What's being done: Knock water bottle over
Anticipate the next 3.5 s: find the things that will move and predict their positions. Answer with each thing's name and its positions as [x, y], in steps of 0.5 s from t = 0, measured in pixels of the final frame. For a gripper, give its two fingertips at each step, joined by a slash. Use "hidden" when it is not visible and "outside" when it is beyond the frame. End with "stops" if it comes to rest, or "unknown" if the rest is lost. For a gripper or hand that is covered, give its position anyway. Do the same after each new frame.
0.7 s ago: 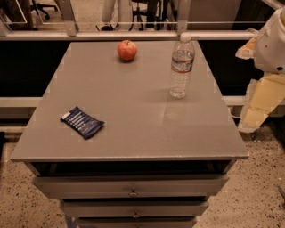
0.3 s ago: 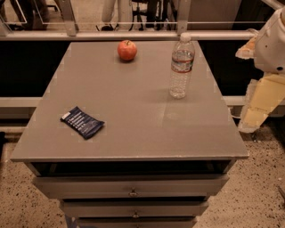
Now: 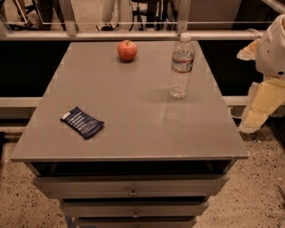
clear plastic water bottle: [182, 67] [182, 67] [182, 67] [182, 67] [182, 67] [171, 68] [142, 70] [123, 70]
robot gripper: [245, 130]/[238, 56] [239, 125]/[242, 64] [224, 119]/[231, 66] [204, 112]/[214, 66] [184, 105]/[197, 65] [170, 104]/[178, 61] [163, 106]/[168, 60] [161, 107]/[163, 60]

